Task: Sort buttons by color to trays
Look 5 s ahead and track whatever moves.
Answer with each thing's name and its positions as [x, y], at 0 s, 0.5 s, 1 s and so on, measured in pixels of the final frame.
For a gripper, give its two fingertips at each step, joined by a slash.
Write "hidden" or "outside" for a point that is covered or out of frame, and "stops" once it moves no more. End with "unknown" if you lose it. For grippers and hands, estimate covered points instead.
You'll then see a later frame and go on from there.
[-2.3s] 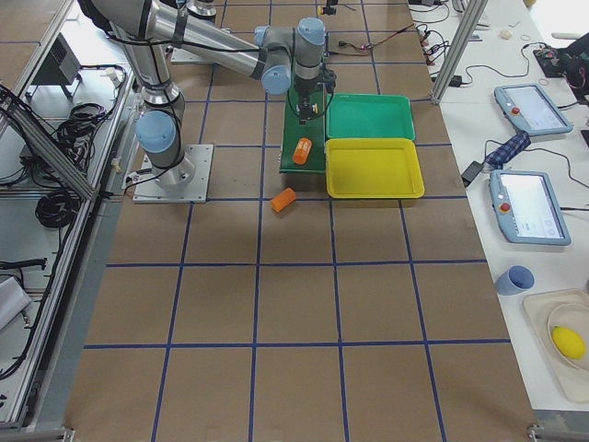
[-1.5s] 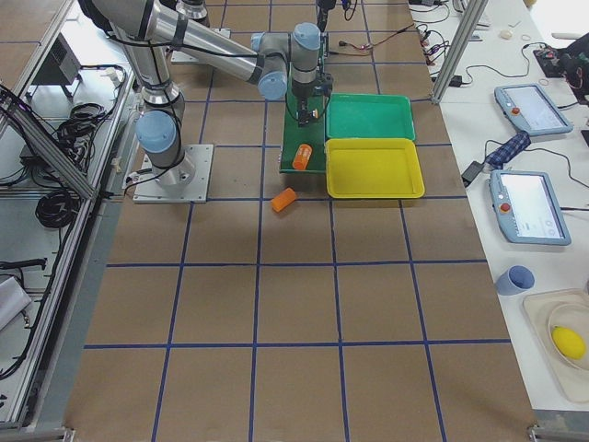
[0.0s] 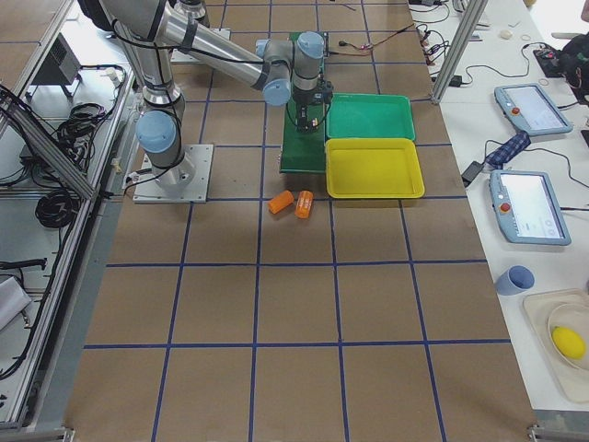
orange cylinder with white print: [304, 204] [312, 206] [319, 207] [320, 208] [316, 207] stops
yellow push button: [309, 123] [325, 138] [342, 152] [356, 169] [362, 181] stops
green push button: hidden hidden hidden hidden hidden hidden hidden [310, 123] [315, 124] [322, 125] [330, 125]
robot's left gripper: outside/[333, 1] outside/[338, 8] outside/[335, 6] [331, 7]/[335, 19] [334, 3]/[337, 15] [333, 0]/[336, 10] [331, 4]/[334, 14] stops
robot's right gripper: [298, 118]/[299, 131] [303, 123]/[304, 130] [328, 140]/[329, 148] [352, 170]/[355, 178] [352, 174]/[356, 187] [337, 154]/[342, 174] [327, 132]/[330, 151] [321, 114]/[323, 133] [315, 116]/[316, 134] [314, 123]/[315, 135] [331, 123]/[331, 130]

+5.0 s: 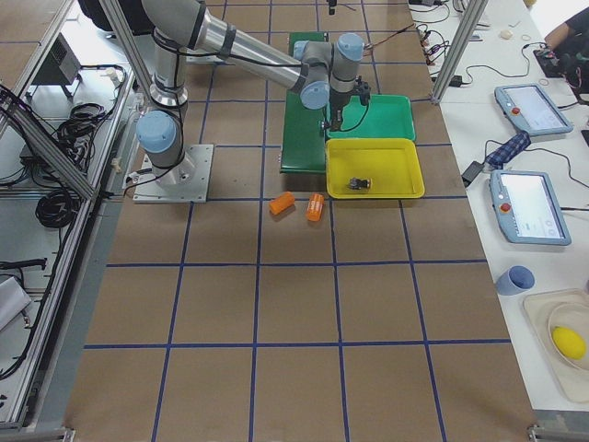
green push button: [330, 125] [357, 123] stops
green push button: hidden [313, 104] [313, 107] [312, 111] [312, 115] [312, 119] [312, 122] [312, 123] [313, 125] stops
robot's left gripper: [330, 3]/[332, 15] [327, 0]/[329, 12] outside/[324, 0] stops
robot's right gripper: [334, 122]/[334, 130] [362, 120]/[364, 127] [360, 117]/[363, 130] [347, 114]/[350, 132] [319, 116]/[321, 135] [311, 117]/[312, 136] [310, 117]/[311, 136] [310, 117]/[311, 135] [309, 116]/[311, 135] [310, 119]/[311, 136] [312, 127]/[313, 135]

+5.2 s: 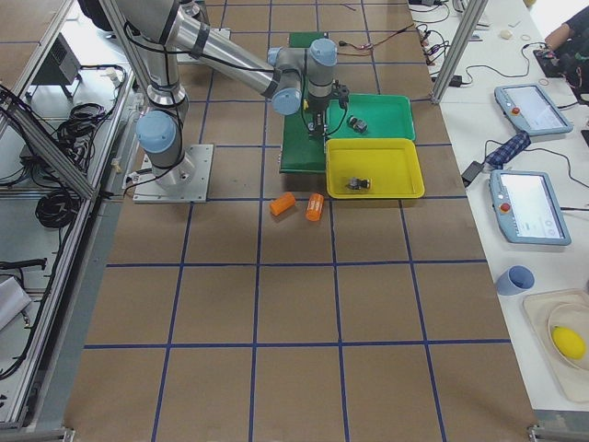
green push button: [316, 128] [329, 129] [343, 130] [356, 132] [357, 132] [357, 132] [357, 132] [357, 132] [357, 132] hidden hidden
yellow push button: hidden hidden hidden [313, 114] [313, 118] [313, 121] [314, 124] [316, 128] [325, 136] [346, 153] [363, 167]
robot's right gripper: [315, 126]/[316, 134] [349, 121]/[351, 129] [356, 116]/[359, 129] [342, 118]/[345, 134] [323, 122]/[325, 138] [318, 112]/[319, 127] [315, 112]/[316, 126] [315, 123]/[315, 131] [330, 128]/[331, 136] [363, 149]/[364, 158] [361, 147]/[363, 164]

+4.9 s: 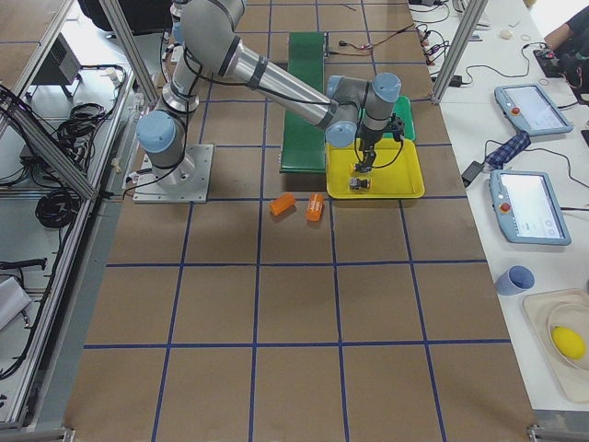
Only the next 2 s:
robot's right gripper: [362, 151]/[364, 165] [353, 109]/[355, 129] [329, 59]/[331, 78] [322, 48]/[323, 67] [321, 49]/[323, 68]

